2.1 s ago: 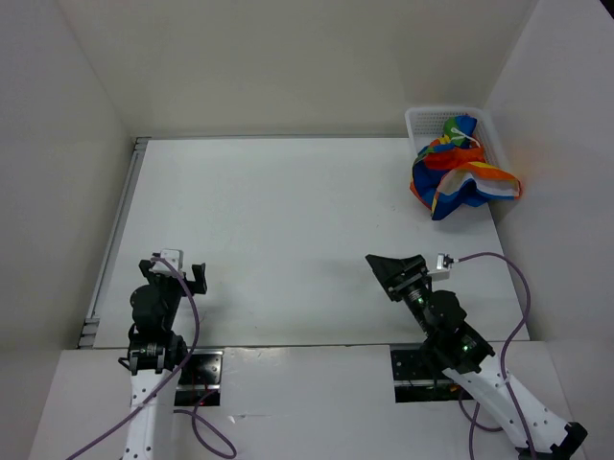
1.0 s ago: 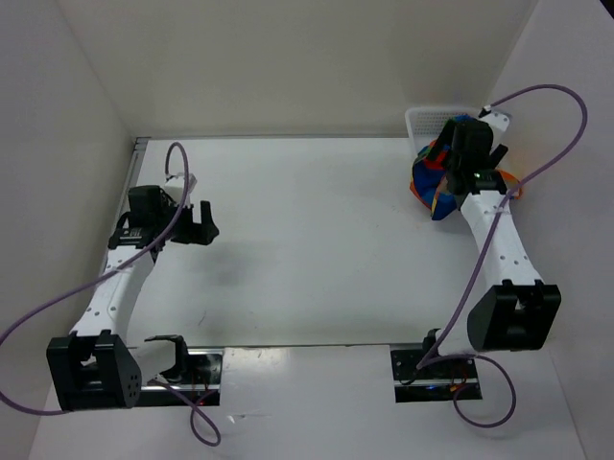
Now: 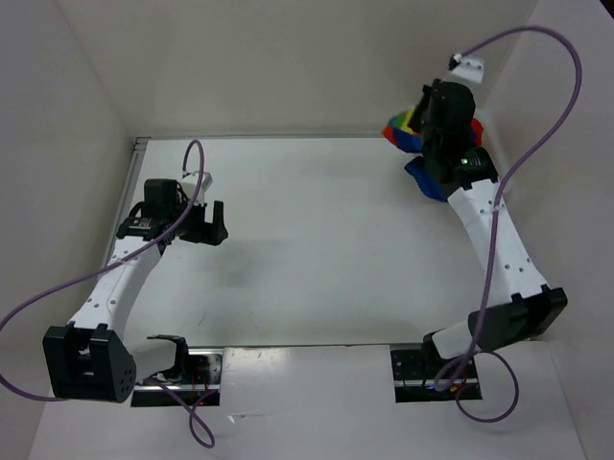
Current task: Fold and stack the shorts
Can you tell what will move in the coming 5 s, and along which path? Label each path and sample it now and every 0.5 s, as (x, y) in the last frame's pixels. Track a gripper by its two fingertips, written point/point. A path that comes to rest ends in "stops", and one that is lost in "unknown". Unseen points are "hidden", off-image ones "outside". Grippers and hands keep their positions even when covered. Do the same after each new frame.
rainbow striped shorts: (436, 153) (391, 183) (373, 200) (369, 203) (369, 203) (369, 203) (369, 203) (359, 201) (342, 205) (340, 217) (348, 217)
robot's left gripper: (199, 228)/(227, 234) (180, 202)/(211, 207) (212, 222)/(240, 231) (224, 232)/(250, 243) (223, 237)/(249, 248) (221, 237)/(247, 249) (221, 237)/(247, 249) (220, 236)/(247, 248) (195, 217)/(225, 225) (211, 215)/(240, 225) (264, 236)/(286, 254)
robot's right gripper: (424, 104)/(424, 104) (261, 126)/(290, 118) (330, 159)/(363, 160) (380, 236)/(407, 250) (388, 240)/(388, 240) (387, 214)/(414, 230) (425, 224)/(449, 244) (423, 200)/(423, 200) (292, 174)/(301, 174) (331, 158)/(356, 162) (421, 170)/(444, 185)

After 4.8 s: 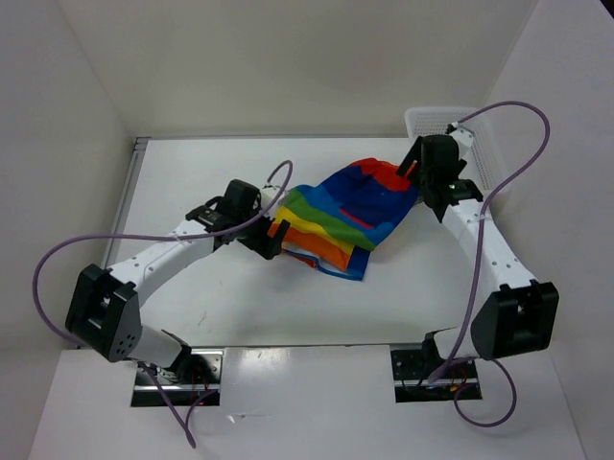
rainbow striped shorts: (348, 217) (348, 217) (348, 217) (323, 212) (261, 206) (273, 223) (268, 221) (268, 221) (271, 221) (264, 195) (261, 232)
robot's left gripper: (256, 234)/(279, 251) (278, 238)/(284, 243) (280, 238)/(281, 239) (254, 207)/(254, 207) (200, 174)/(228, 181) (234, 248)/(241, 251) (251, 274)/(263, 284) (256, 271)/(265, 278) (272, 276)/(272, 276) (204, 208)/(204, 208) (196, 293)/(197, 293)
robot's right gripper: (407, 166)/(431, 180) (423, 167)/(444, 182) (428, 168)/(430, 169) (408, 147)/(408, 147) (345, 166)/(345, 166) (355, 181)/(355, 181) (358, 187)/(358, 187) (363, 186)/(363, 186) (367, 189)/(367, 189) (366, 178)/(366, 178) (349, 235)/(349, 235)

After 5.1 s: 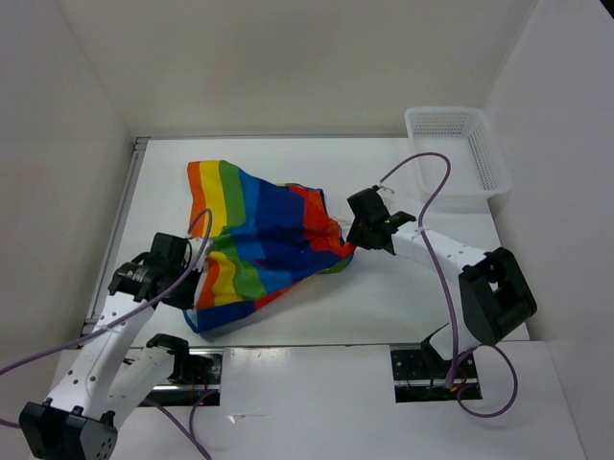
rainbow striped shorts: (261, 242) (263, 247) (266, 251) (268, 254) (268, 254) (268, 254) (267, 245) (265, 233) (301, 95) (289, 170) (272, 137)
robot's left gripper: (190, 301)/(193, 302) (196, 305)/(207, 309) (203, 313)/(217, 323) (198, 321)/(211, 332) (206, 315)/(218, 325) (206, 328)/(212, 334) (220, 326)/(220, 326) (221, 261)/(221, 261) (161, 73)/(161, 73) (171, 157)/(171, 157) (190, 203)/(190, 203)
robot's right gripper: (351, 238)/(355, 240) (354, 245)/(372, 253) (349, 253)/(371, 262) (353, 261)/(375, 269) (352, 262)/(374, 270) (352, 265)/(371, 272) (357, 268)/(361, 269) (352, 224)/(352, 224) (389, 80)/(389, 80) (358, 186)/(358, 186) (324, 193)/(324, 193)

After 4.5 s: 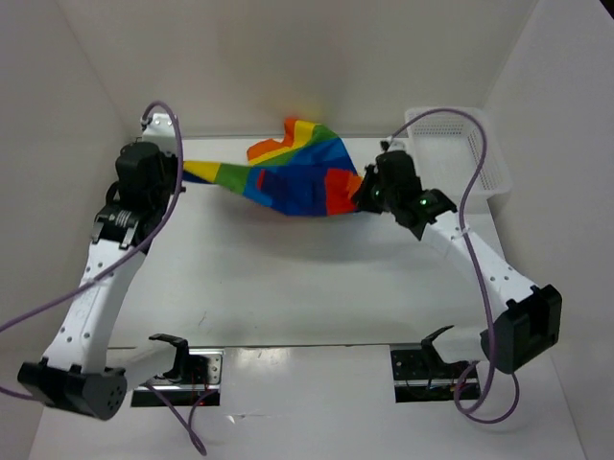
rainbow striped shorts: (288, 174) (271, 135) (254, 96) (255, 173) (255, 221) (255, 198) (258, 182) (255, 182) (237, 181) stops
robot's left gripper: (170, 163)/(170, 163) (193, 199)/(193, 199) (117, 88)/(117, 88) (158, 189)/(158, 189) (198, 173)/(198, 173) (195, 131)/(195, 131) (190, 144)/(190, 144) (184, 152)/(184, 152) (157, 166)/(181, 165) (152, 201)/(182, 202) (152, 227)/(182, 227)
robot's right gripper: (354, 198)/(354, 198) (321, 176)/(321, 176) (363, 99)/(363, 99) (327, 281)/(327, 281) (342, 260)/(342, 260) (352, 199)/(352, 199) (329, 139)/(337, 146) (330, 118)/(347, 129) (338, 139)/(364, 145) (329, 155)/(358, 156) (311, 173)/(334, 177)

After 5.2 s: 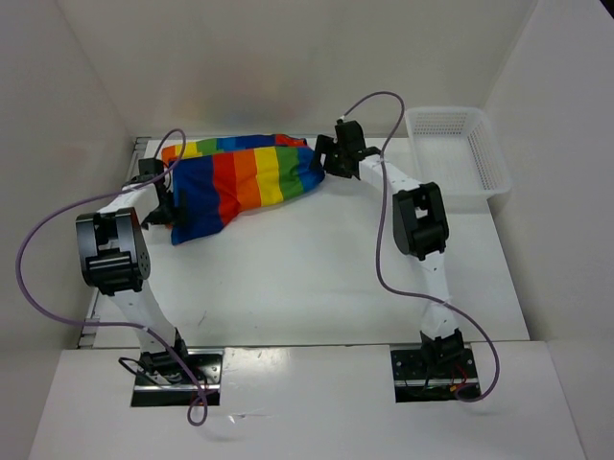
rainbow striped shorts: (237, 181) (230, 183) (249, 215) (257, 229) (257, 230) (257, 230) (258, 228) (256, 204) stops
robot's left gripper: (150, 228)/(180, 227) (175, 229)/(176, 229) (172, 249)/(172, 249) (156, 244)/(187, 245) (181, 194)/(208, 195) (199, 203)/(209, 204) (206, 196)/(206, 196) (190, 151)/(190, 151) (199, 162)/(199, 162) (176, 166)/(198, 167) (187, 212)/(210, 215)
robot's right gripper: (309, 169)/(331, 173) (304, 180)/(307, 181) (330, 222)/(331, 222) (340, 229)/(366, 227) (339, 206)/(362, 208) (334, 211)/(354, 214) (343, 215)/(343, 215) (350, 188)/(350, 188) (337, 179)/(337, 179) (333, 159)/(354, 162) (307, 201)/(307, 201)

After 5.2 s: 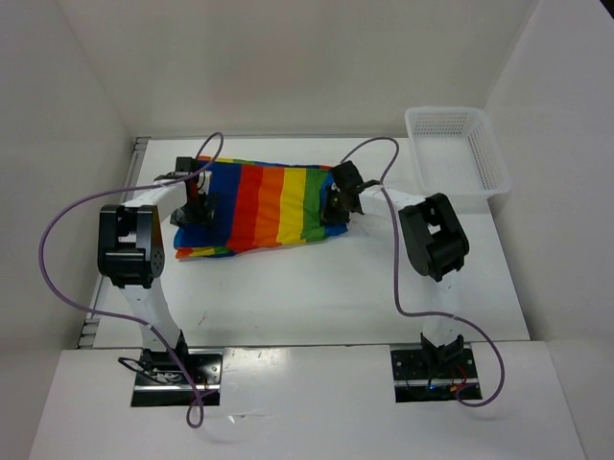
rainbow striped shorts: (257, 206) (266, 211) (266, 211) (269, 212) (286, 212) (305, 206) (292, 213) (292, 218) (291, 219) stops
robot's left gripper: (185, 228)/(207, 230) (187, 232)/(209, 234) (186, 237)/(209, 240) (183, 242)/(207, 245) (193, 215)/(219, 218) (240, 216)/(255, 220) (235, 213)/(250, 217) (198, 213)/(219, 214) (205, 201)/(226, 202) (257, 199)/(277, 206) (245, 213)/(258, 218)
robot's right gripper: (321, 224)/(321, 224) (334, 204)/(353, 212) (340, 227)/(360, 243) (342, 228)/(347, 233) (370, 226)/(370, 226) (338, 169)/(338, 169) (268, 218)/(268, 218) (266, 235)/(271, 231) (256, 238)/(277, 223) (312, 220)/(312, 220) (321, 252)/(321, 252)

